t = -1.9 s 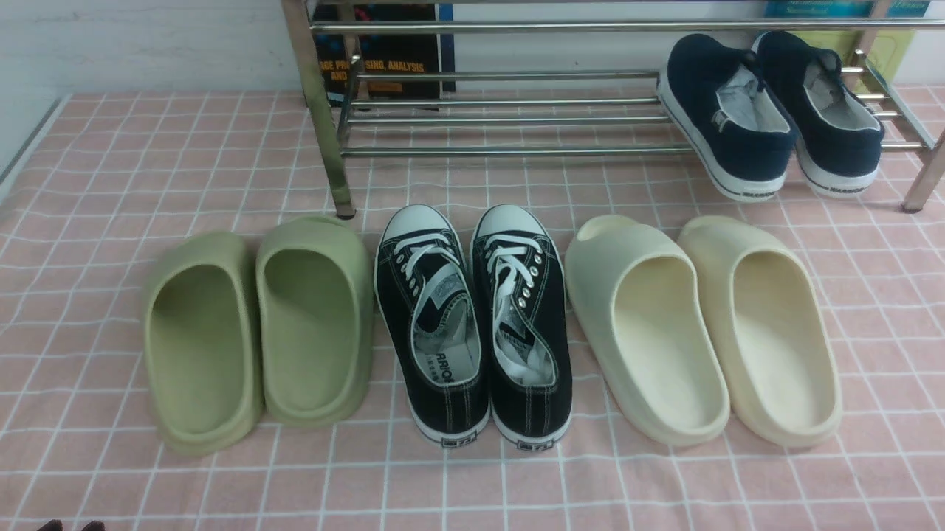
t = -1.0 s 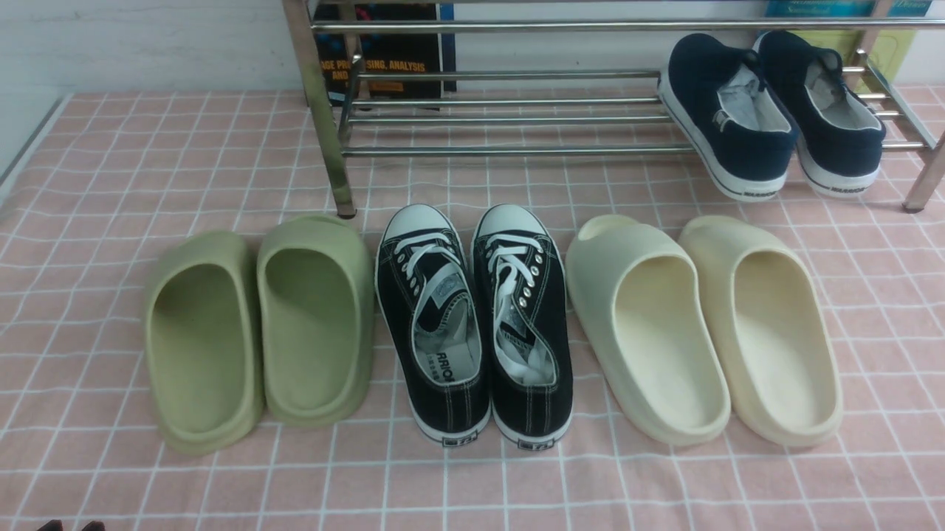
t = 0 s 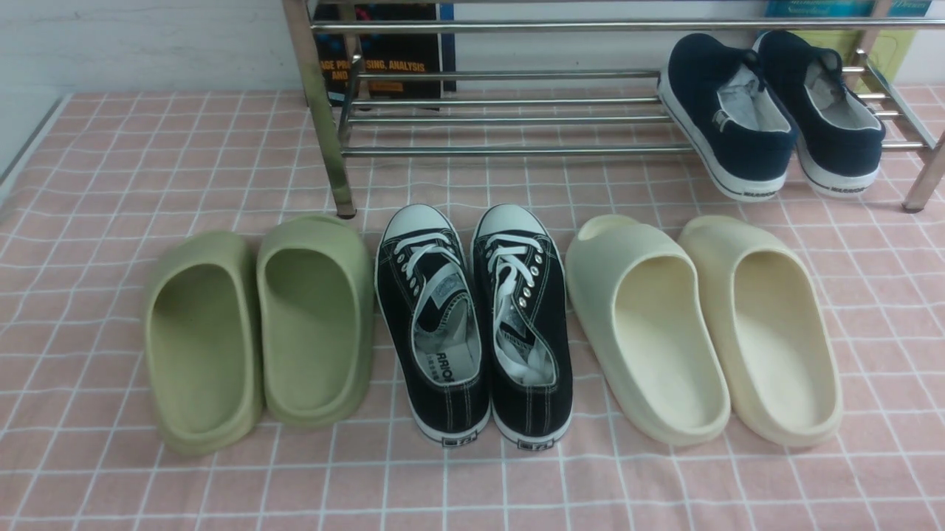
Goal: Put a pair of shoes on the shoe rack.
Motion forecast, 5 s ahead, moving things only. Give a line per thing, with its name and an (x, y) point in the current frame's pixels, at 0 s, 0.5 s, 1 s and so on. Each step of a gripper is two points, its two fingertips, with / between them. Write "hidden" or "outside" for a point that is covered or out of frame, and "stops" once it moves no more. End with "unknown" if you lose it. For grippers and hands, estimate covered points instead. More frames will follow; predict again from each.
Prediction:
black canvas sneaker: (434, 324) (434, 324) (434, 324) (434, 324) (432, 319) (425, 305) (472, 199) (484, 136) (460, 123) stops
robot's left gripper: outside outside (194, 277)/(194, 277) (397, 305)/(436, 318) (405, 314)/(460, 326) (424, 286)/(426, 286) (462, 168)/(464, 169) (480, 106)/(482, 107) (456, 93)/(460, 92) (443, 50)/(489, 48) (458, 126)/(500, 141)

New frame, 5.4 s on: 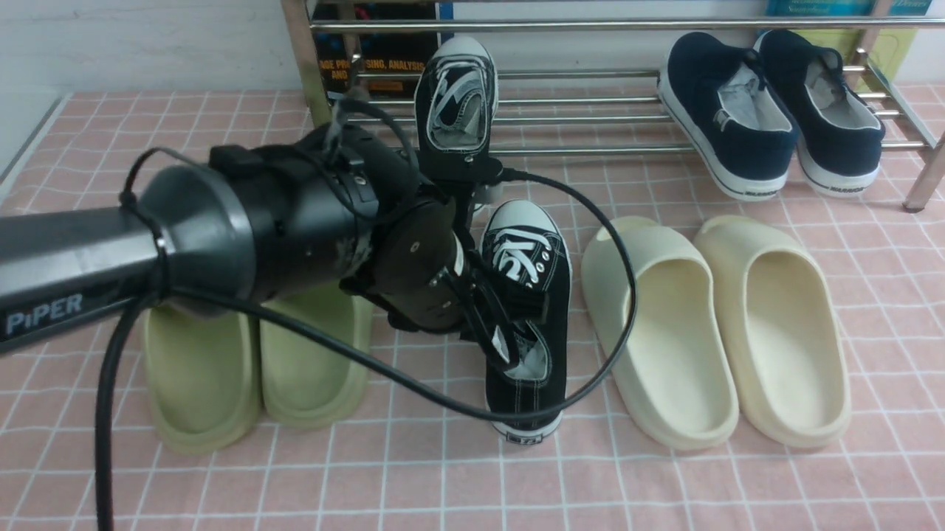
black canvas sneaker: (524, 322) (524, 322) (551, 266) (584, 197) (574, 140) (556, 132) (564, 147) (565, 150) (565, 150) (565, 149) (553, 126)
robot's left gripper: (479, 306)/(516, 314) (511, 313)/(557, 323) (529, 298)/(532, 298) (582, 202)/(585, 202) (586, 119)/(589, 118) (568, 118)/(572, 117) (558, 107)/(592, 100) (544, 118)/(580, 119) (553, 173)/(592, 183) (569, 185)/(571, 186) (563, 94)/(565, 94)

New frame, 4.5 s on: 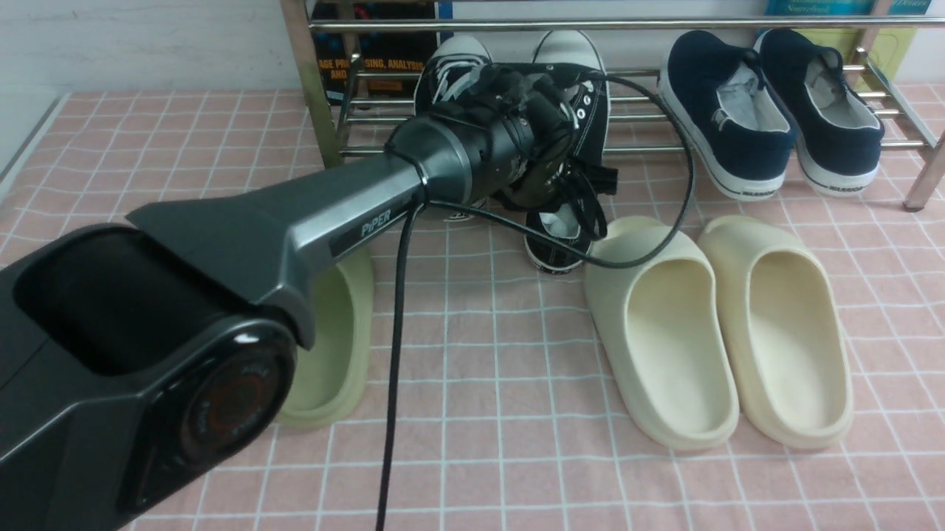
black canvas sneaker: (455, 127) (455, 127) (455, 127) (455, 127) (455, 127) (455, 127) (453, 121) (452, 102) (453, 115) stops
black canvas sneaker: (565, 149) (553, 126) (540, 103) (535, 106) (532, 114) stops
robot's left gripper: (569, 185)/(571, 186) (563, 94)/(565, 94) (551, 77)/(553, 76) (540, 96)/(563, 85) (549, 96)/(585, 81) (492, 91)/(503, 92) (486, 193)/(488, 193) (479, 132)/(481, 133) (472, 141)/(474, 142) outside (231, 226)/(235, 227)

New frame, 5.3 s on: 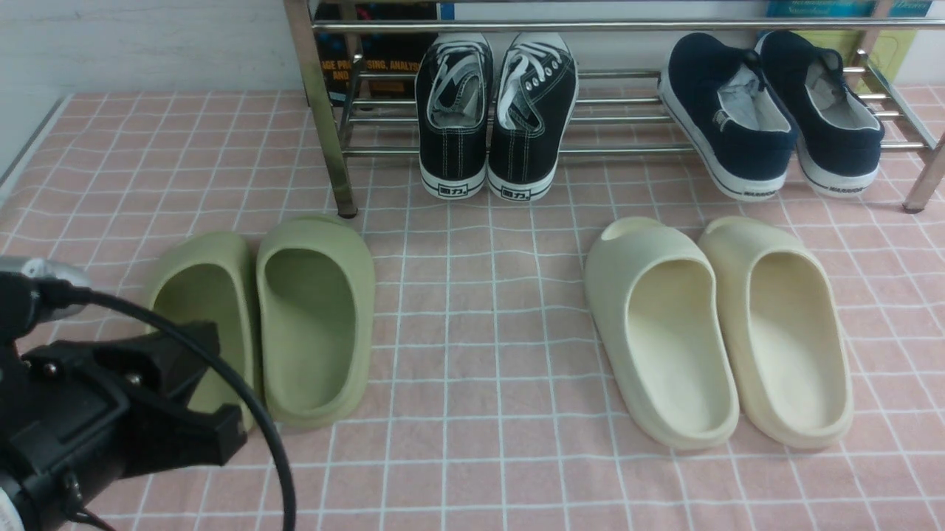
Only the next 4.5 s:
robot's left gripper: (243, 325)/(248, 326) (110, 335)/(117, 337) (6, 413)/(14, 414) (61, 518)/(68, 518) (65, 521)/(74, 522) stops

